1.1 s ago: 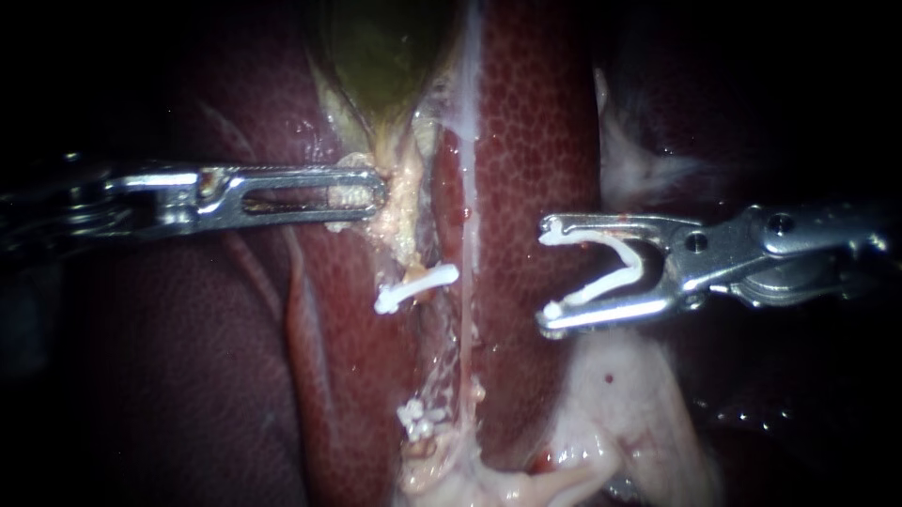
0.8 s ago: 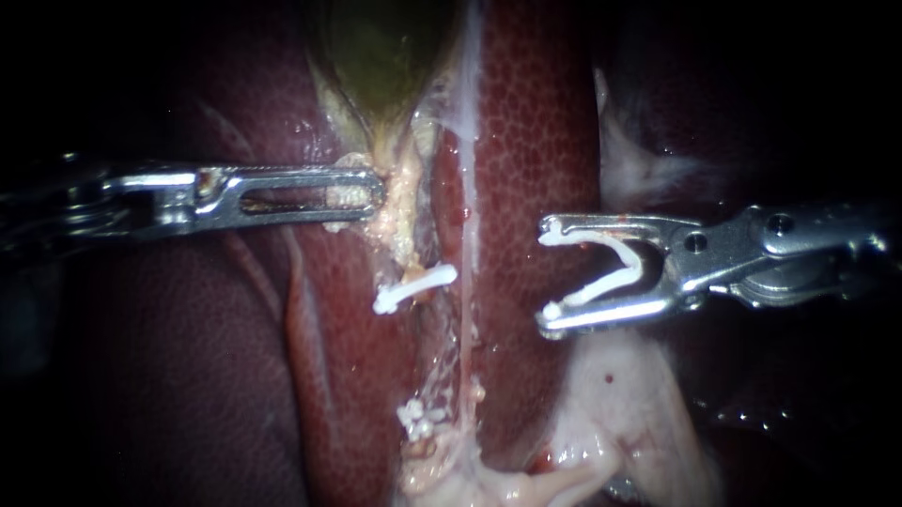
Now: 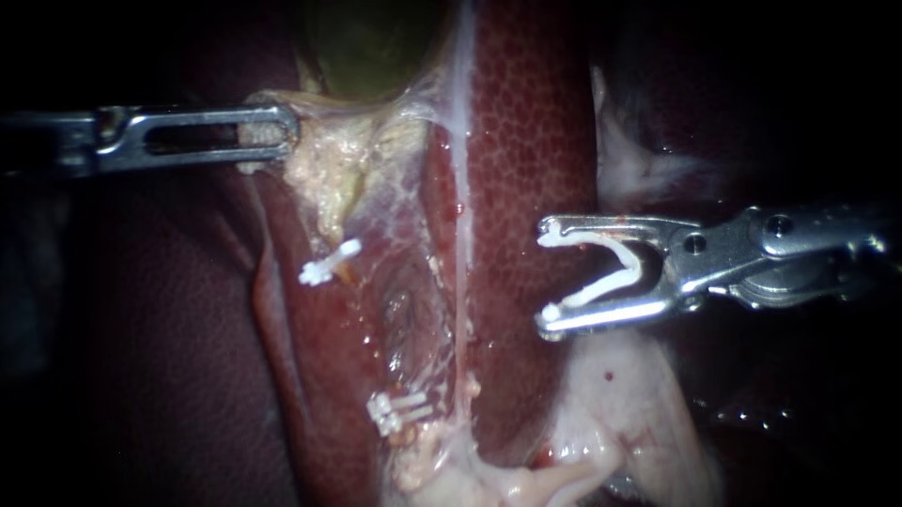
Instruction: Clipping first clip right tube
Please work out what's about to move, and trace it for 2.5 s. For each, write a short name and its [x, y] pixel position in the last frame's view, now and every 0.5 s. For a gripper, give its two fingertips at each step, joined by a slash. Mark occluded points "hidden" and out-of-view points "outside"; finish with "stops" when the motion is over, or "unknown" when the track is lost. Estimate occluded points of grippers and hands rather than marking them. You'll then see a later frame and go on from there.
white V-shaped surgical clip: [592, 269] [589, 273] [552, 304] [509, 340] [476, 359] [453, 380]
left gripper: [297, 130]/[293, 139] [279, 120]/[276, 129] stops
right gripper: [538, 227]/[537, 327] [537, 229]/[536, 330] [506, 264]/[506, 353] [471, 305]/[471, 379] [451, 327]/[444, 394] [418, 350]/[420, 413]

